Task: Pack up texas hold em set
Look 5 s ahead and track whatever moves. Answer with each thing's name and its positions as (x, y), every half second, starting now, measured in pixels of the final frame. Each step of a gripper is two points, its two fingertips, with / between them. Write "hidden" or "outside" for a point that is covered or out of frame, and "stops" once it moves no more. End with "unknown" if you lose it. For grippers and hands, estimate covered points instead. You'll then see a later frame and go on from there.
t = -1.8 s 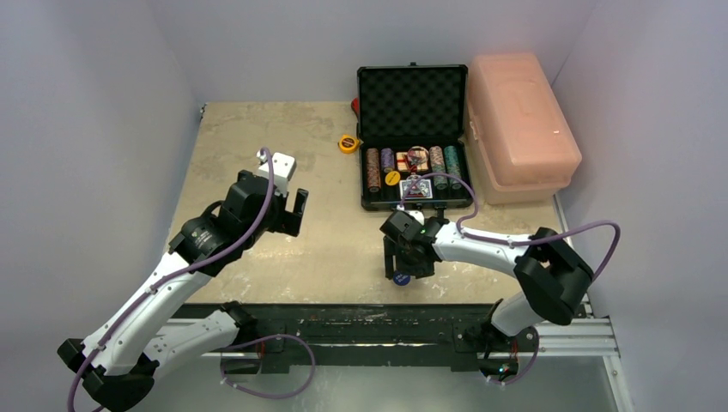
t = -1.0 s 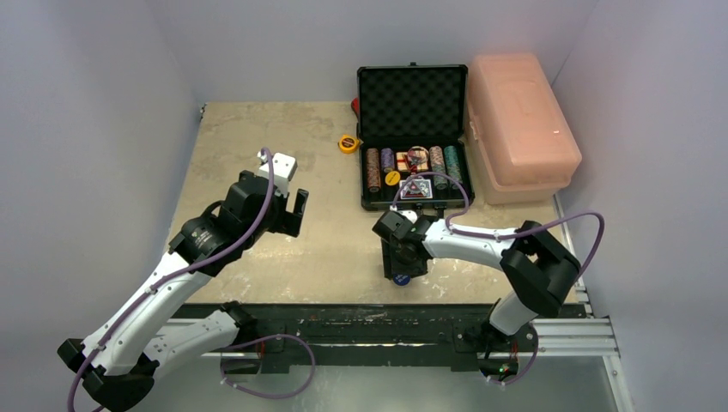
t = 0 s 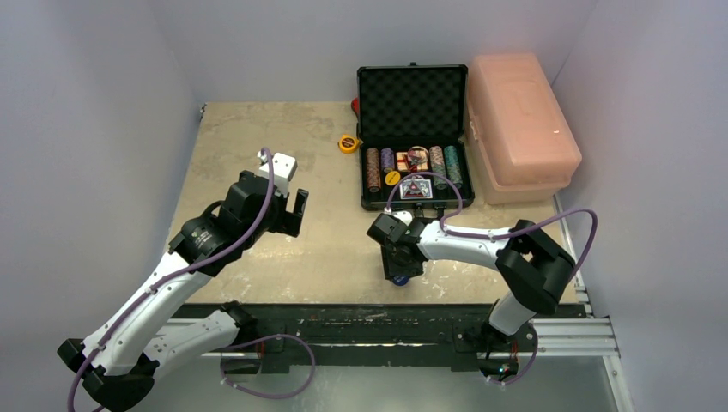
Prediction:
blue round blind button: (400, 278) (399, 275) (397, 272) (388, 256) hidden hidden hidden (392, 182) stops
robot's right gripper: (392, 279)/(408, 277) (392, 278)/(407, 275) (389, 271)/(405, 269) (381, 257)/(397, 255) (378, 220)/(394, 220) (390, 182)/(406, 182) (390, 174)/(405, 174) (387, 178)/(401, 177) stops

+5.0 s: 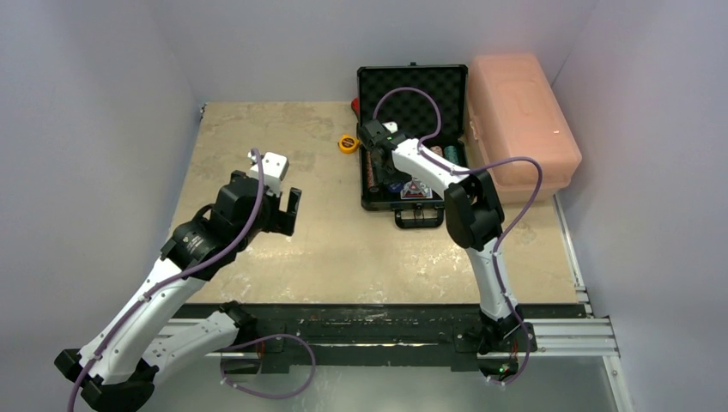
blue round blind button: (395, 187) (392, 187) (391, 188) (391, 188) (391, 188) (391, 188) (391, 188) (392, 188) (391, 192) (385, 208) (368, 241)
black poker case: (414, 141) (414, 141) (414, 141) (414, 141) (414, 141) (414, 141) (414, 141) (414, 141) (411, 145) (399, 158) (364, 184)
robot's right gripper: (387, 183)/(404, 180) (382, 180)/(405, 177) (373, 145)/(405, 141) (391, 135)/(429, 130) (421, 156)/(456, 163) (438, 187)/(466, 204) (442, 195)/(464, 213) (448, 198)/(457, 207) (447, 199)/(457, 207) (442, 212)/(453, 220) (424, 234)/(437, 238)

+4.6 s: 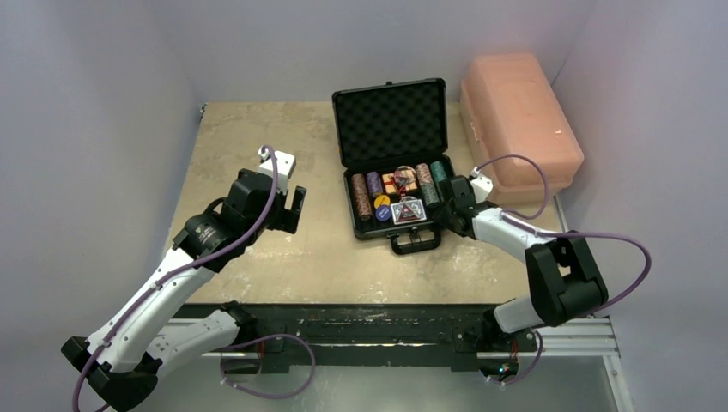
blue round blind button: (383, 213) (362, 251) (351, 255) stops
black poker case: (396, 162) (352, 192) (328, 199) (318, 199) (318, 199) (318, 199) (319, 199) (321, 200) (328, 203) (332, 207) (335, 210)
robot's left gripper: (264, 199)/(296, 209) (253, 198)/(286, 206) (210, 196)/(245, 193) (199, 191)/(234, 179) (208, 164)/(228, 153) (229, 169)/(237, 163) (239, 164)/(247, 159) (247, 159)/(257, 155) (271, 175)/(280, 171) (282, 178)/(292, 176) (283, 179)/(293, 177)
robot's right gripper: (439, 218)/(450, 225) (417, 235)/(430, 238) (393, 218)/(404, 217) (381, 205)/(406, 202) (396, 207)/(423, 207) (404, 222)/(427, 222) (384, 221)/(402, 218) (376, 221)/(387, 218) (348, 211)/(348, 211) (327, 202)/(327, 202) (326, 198)/(326, 198)

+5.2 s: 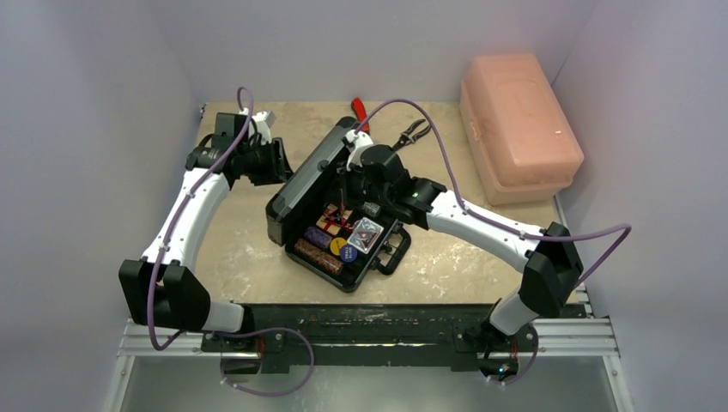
black poker case: (336, 211) (338, 214) (341, 217) (344, 221) stops
robot's left gripper: (286, 180)/(296, 179) (293, 183)/(304, 183) (296, 184)/(307, 184) (299, 185)/(309, 185) (297, 185)/(312, 185) (301, 187)/(322, 190) (319, 206)/(333, 209) (337, 217)/(348, 221) (350, 225)/(355, 227) (352, 226)/(355, 227) (355, 234)/(357, 235)
robot's right gripper: (325, 197)/(325, 197) (323, 197)/(323, 197) (326, 202)/(326, 202) (356, 199)/(356, 199) (389, 190)/(389, 190) (394, 199)/(394, 199) (398, 207)/(399, 207) (415, 226)/(415, 226) (426, 242)/(426, 242) (425, 250)/(425, 250) (417, 256)/(417, 256)

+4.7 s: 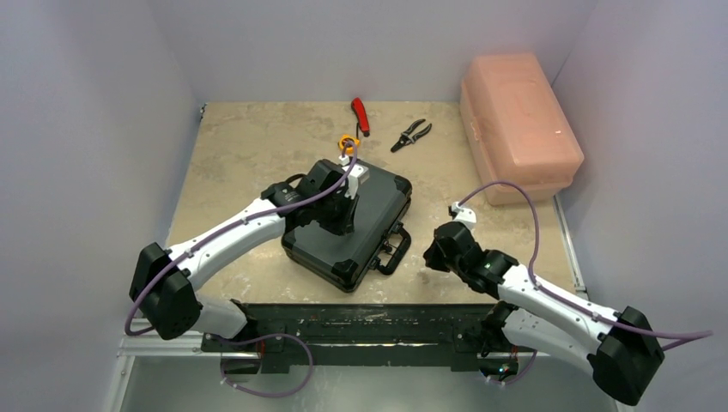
robot's left gripper: (353, 230)/(354, 231) (361, 234)/(362, 235) (366, 239)/(367, 239) (368, 243)/(369, 244) stops
robot's right gripper: (424, 254)/(424, 254) (412, 258)/(412, 258) (408, 260)/(408, 260) (403, 255)/(403, 255) (400, 252)/(400, 252) (392, 243)/(392, 243) (390, 242)/(390, 242) (391, 242)/(391, 242) (392, 248)/(392, 248) stops

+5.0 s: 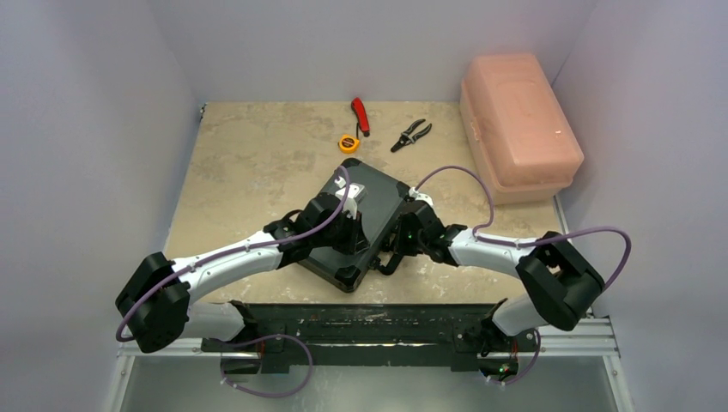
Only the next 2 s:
robot's left gripper: (368, 248)/(368, 249) (366, 249)/(366, 249) (350, 253)/(354, 255) (314, 223)/(338, 235) (274, 193)/(310, 211)
robot's right gripper: (390, 249)/(390, 249) (390, 245)/(390, 245) (401, 244)/(401, 244) (400, 222)/(424, 223) (410, 194)/(443, 195)

